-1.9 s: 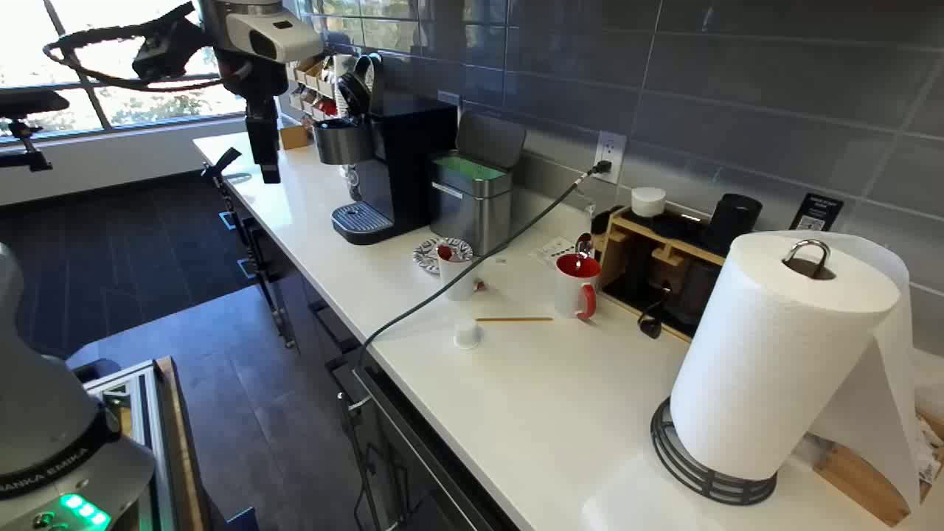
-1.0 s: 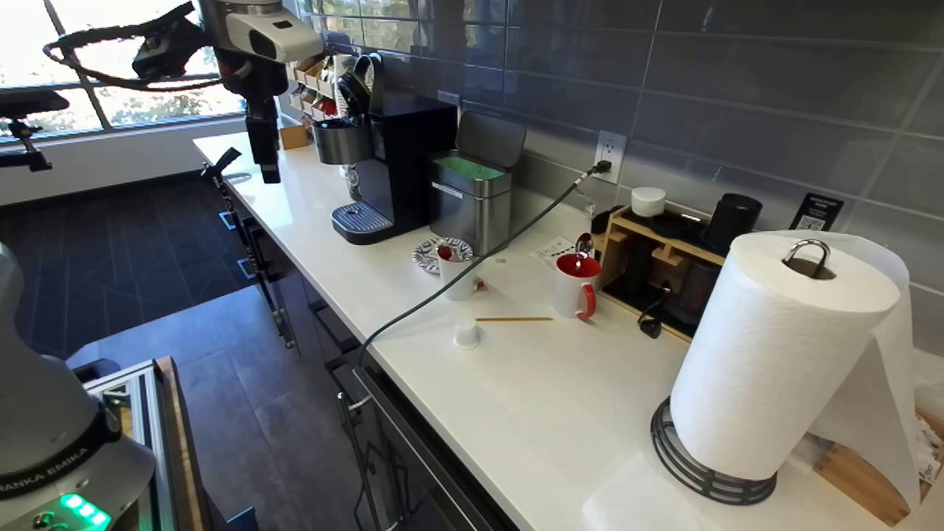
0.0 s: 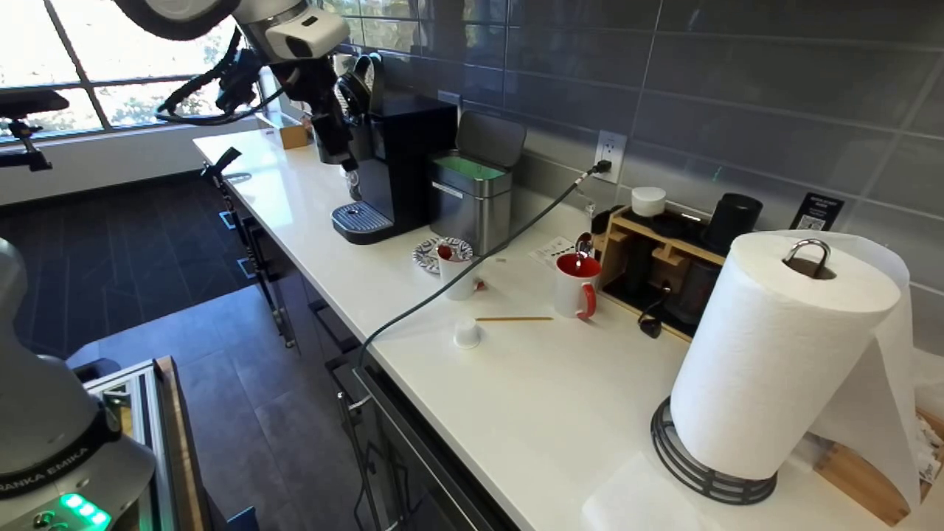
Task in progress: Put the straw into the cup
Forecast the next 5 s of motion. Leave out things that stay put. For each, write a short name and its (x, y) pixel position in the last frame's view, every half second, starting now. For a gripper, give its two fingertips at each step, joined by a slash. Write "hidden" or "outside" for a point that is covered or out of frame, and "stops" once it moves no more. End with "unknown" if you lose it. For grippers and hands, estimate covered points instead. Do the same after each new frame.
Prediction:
gripper: (354, 170)/(349, 144) (424, 192)/(413, 172) (435, 205)/(427, 189) (466, 251)/(459, 238) (509, 254)/(498, 245) (517, 275)/(502, 261) (511, 305)/(502, 289) (511, 303)/(500, 285) (511, 306)/(498, 285) (534, 296)/(526, 269) (540, 315)/(540, 284)

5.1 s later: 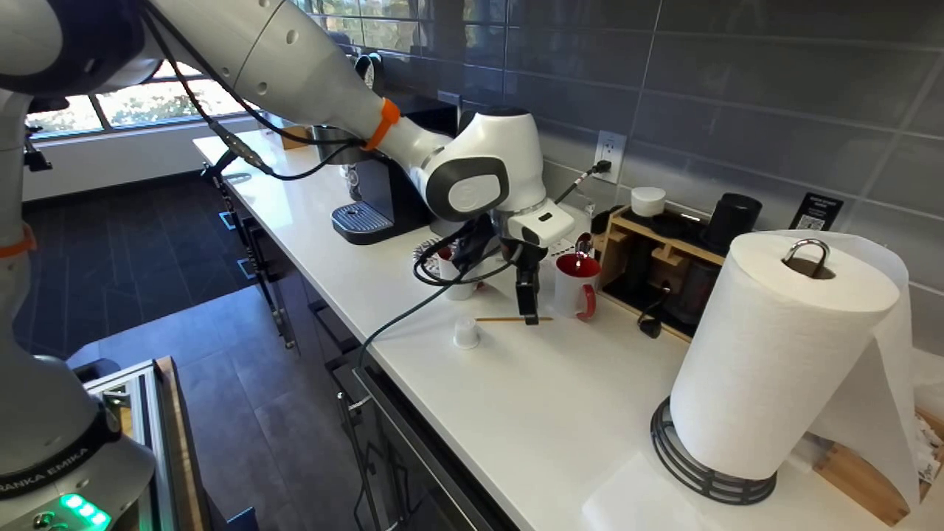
thin tan straw: (513, 319) (513, 319) (513, 319) (513, 319) (514, 318) (516, 317) (524, 306) (538, 286) (546, 256) (558, 228) (566, 216)
gripper: (533, 323)/(534, 292) (527, 328)/(528, 298) (528, 327)/(525, 296) (527, 332)/(522, 303) (527, 325)/(522, 310) (528, 318)/(528, 317) (538, 301)/(538, 300) (556, 292)/(555, 292) (561, 253)/(561, 252) (568, 218)/(568, 217) (591, 215)/(590, 215)

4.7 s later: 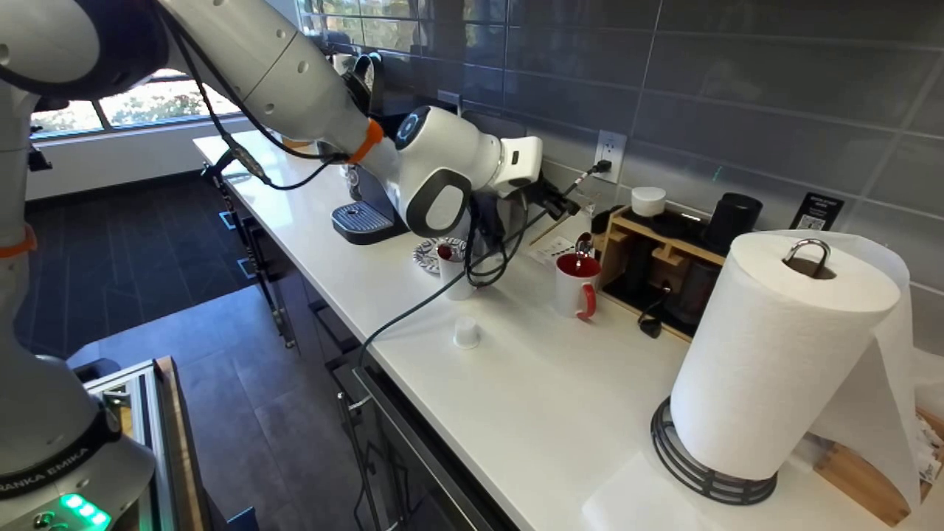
thin tan straw: (562, 218) (569, 215) (575, 212) (580, 201) (611, 196) (624, 203) (623, 218) (616, 227) (593, 256) (577, 277) (577, 277)
gripper: (574, 211)/(573, 210) (591, 218)/(590, 218) (591, 215)/(590, 215) (588, 186)/(587, 185) (614, 185)/(613, 184) (630, 193)/(629, 192) (628, 213)/(628, 212) (621, 218)/(620, 217) (626, 227)/(611, 212) (626, 193)/(599, 167) (609, 180)/(581, 161)

